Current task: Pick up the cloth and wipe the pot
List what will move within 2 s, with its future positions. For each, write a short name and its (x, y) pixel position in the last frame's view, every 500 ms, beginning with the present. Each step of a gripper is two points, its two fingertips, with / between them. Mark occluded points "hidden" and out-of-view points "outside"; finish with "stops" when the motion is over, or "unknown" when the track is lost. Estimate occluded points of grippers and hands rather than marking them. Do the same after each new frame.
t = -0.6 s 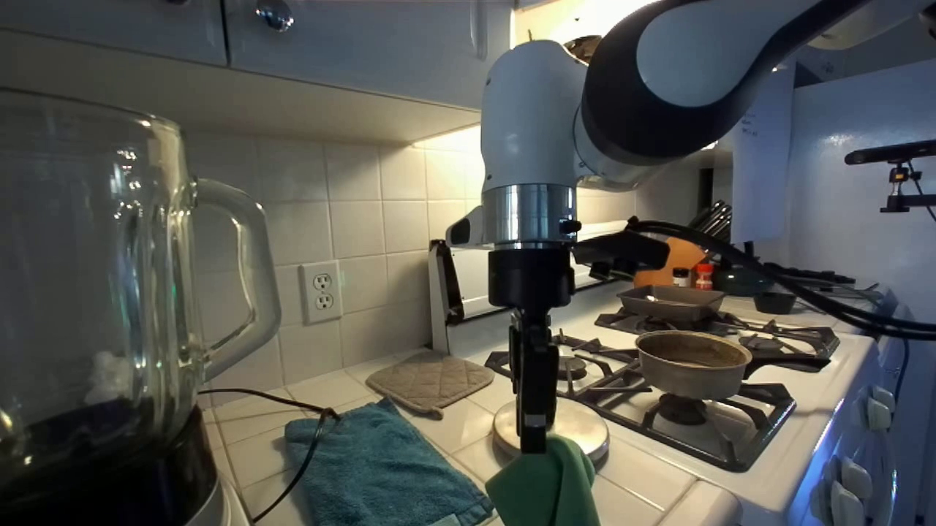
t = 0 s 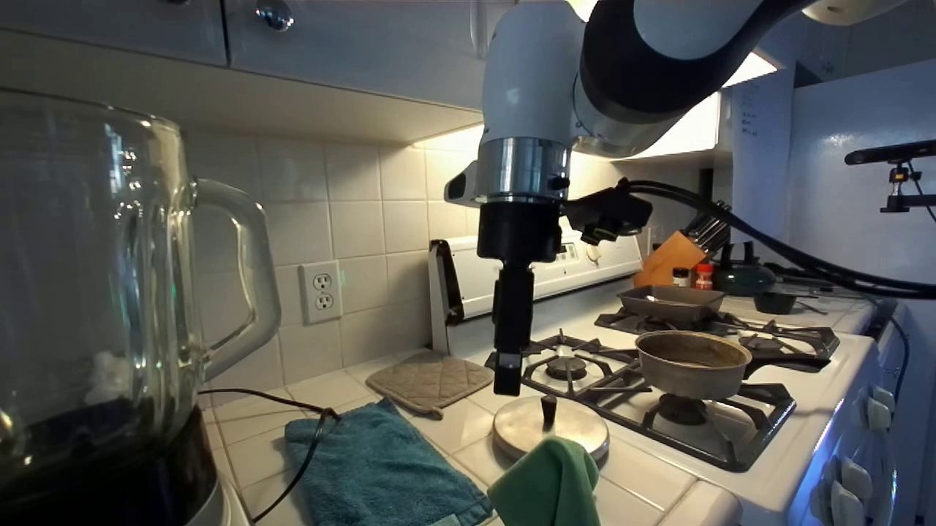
gripper: (506, 367)/(505, 393) (542, 326)/(523, 342) (613, 303)/(582, 312) (674, 290)/(638, 300) (695, 288)/(657, 298)

